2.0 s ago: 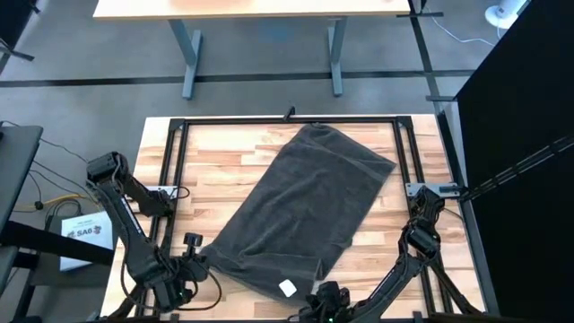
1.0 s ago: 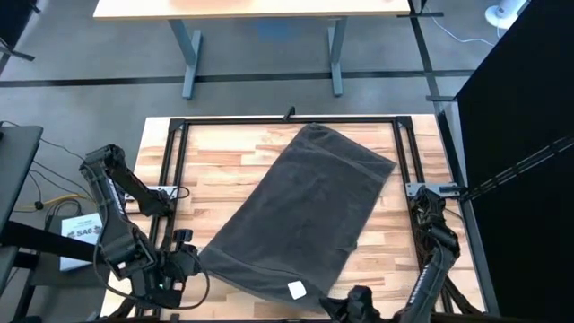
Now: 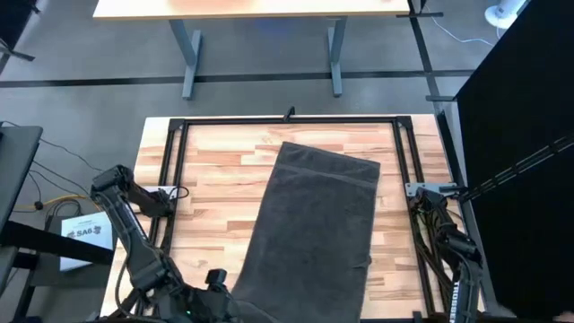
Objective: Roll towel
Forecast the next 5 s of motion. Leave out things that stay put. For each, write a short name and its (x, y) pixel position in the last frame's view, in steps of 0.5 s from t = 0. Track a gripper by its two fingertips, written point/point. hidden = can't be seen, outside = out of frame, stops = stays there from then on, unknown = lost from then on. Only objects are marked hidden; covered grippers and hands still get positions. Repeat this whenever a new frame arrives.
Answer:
dark grey towel: (312, 240) (315, 232) (316, 215) (317, 211) (317, 210) (314, 205) (311, 199) stops
robot's left gripper: (230, 321)/(230, 321) (243, 260)/(243, 260) (260, 208)/(260, 208) (259, 192)/(259, 192) (266, 177)/(265, 180) (262, 176)/(260, 183) (260, 177)/(258, 183) (259, 177)/(257, 184) (256, 178)/(254, 185) (258, 175)/(256, 182) (259, 173)/(259, 179)
robot's right gripper: outside (342, 318)/(342, 318) (313, 273)/(313, 273) (306, 259)/(306, 259) (304, 255)/(304, 255) (286, 220)/(286, 220) (301, 156)/(301, 156) (292, 159)/(298, 154) (308, 138)/(316, 130) (281, 146)/(285, 138) (324, 171)/(327, 165)

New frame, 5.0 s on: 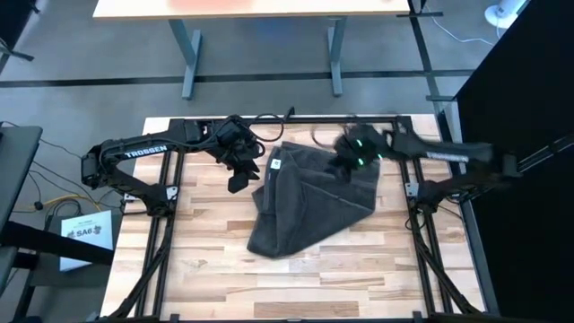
dark grey towel: (309, 196) (309, 196) (307, 197) (306, 196) (313, 187) (326, 180) (338, 178) stops
robot's right gripper: (324, 171)/(327, 165) (326, 190)/(329, 184) (313, 200)/(316, 194) (313, 195)/(313, 195) (329, 177)/(329, 177) (369, 174)/(369, 174) (385, 168)/(385, 168) (350, 169)/(352, 167) (332, 145)/(336, 141) (318, 140)/(321, 135) (317, 147)/(319, 142)

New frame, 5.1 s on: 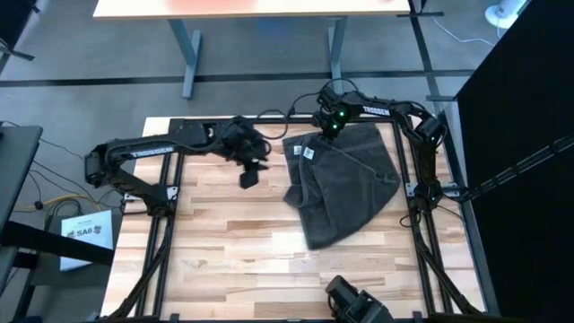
dark grey towel: (339, 180) (339, 180) (339, 180) (339, 177) (340, 173) stops
robot's left gripper: (268, 162)/(268, 168) (283, 140)/(283, 145) (285, 144)/(284, 148) (284, 145)/(284, 148) (282, 146)/(282, 149) (282, 146)/(282, 150) (282, 137)/(282, 140) (291, 159)/(291, 162) (296, 154)/(297, 157) (294, 149)/(296, 154) (292, 149)/(294, 155)
robot's right gripper: (317, 147)/(318, 143) (317, 148)/(319, 144) (317, 149)/(319, 145) (317, 147)/(318, 144) (338, 119)/(338, 119) (369, 110)/(369, 110) (349, 106)/(352, 104) (368, 162)/(370, 160) (373, 183)/(376, 181) (368, 184)/(371, 182) (368, 185)/(371, 182)

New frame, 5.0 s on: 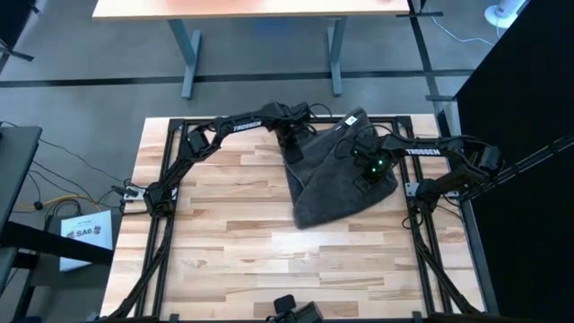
robot's left gripper: (292, 149)/(294, 155) (289, 153)/(291, 159) (281, 156)/(283, 163) (284, 156)/(282, 162) (283, 153)/(281, 159) (286, 157)/(284, 164) (283, 162)/(283, 163) (280, 150)/(280, 150) (291, 144)/(291, 145) (287, 144)/(291, 150) (290, 150)/(292, 156)

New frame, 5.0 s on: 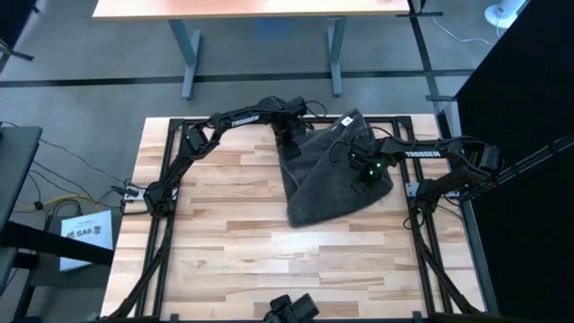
dark grey towel: (332, 170) (331, 170) (330, 170) (329, 169) (328, 169) (328, 169) (328, 169) (328, 169) (329, 169) (317, 170) (302, 172)
robot's left gripper: (290, 150)/(292, 156) (292, 158)/(292, 159) (289, 147)/(289, 148) (284, 129)/(284, 129) (282, 132)/(282, 132) (284, 135)/(285, 138) (294, 156)/(294, 160) (297, 161)/(297, 165) (291, 187)/(291, 191) (272, 192)/(271, 195) (252, 182)/(252, 185)
robot's right gripper: (362, 185)/(365, 183) (362, 185)/(364, 183) (362, 185)/(364, 183) (362, 185)/(364, 183) (363, 186)/(365, 183) (362, 185)/(364, 183) (359, 176)/(361, 173) (363, 184)/(368, 177) (364, 193)/(369, 185) (364, 198)/(370, 190) (350, 198)/(354, 189)

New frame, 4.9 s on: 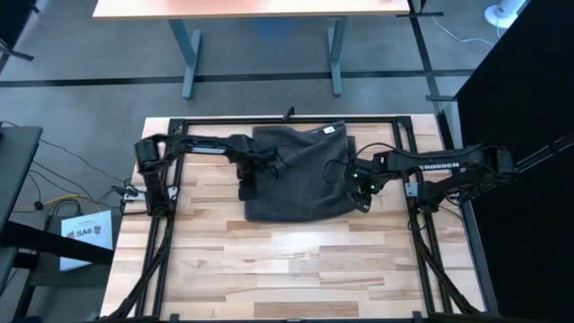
robot's left gripper: (250, 185)/(250, 187) (268, 183)/(269, 185) (264, 186)/(264, 188) (264, 186)/(264, 188) (268, 185)/(268, 187) (271, 190)/(271, 192) stops
robot's right gripper: (356, 201)/(360, 192) (346, 186)/(352, 179) (339, 186)/(345, 180) (342, 186)/(343, 185) (351, 180)/(351, 180) (348, 185)/(350, 184) (341, 161)/(349, 159) (339, 148)/(348, 147) (337, 147)/(344, 144) (346, 142)/(346, 142) (360, 152)/(360, 152)

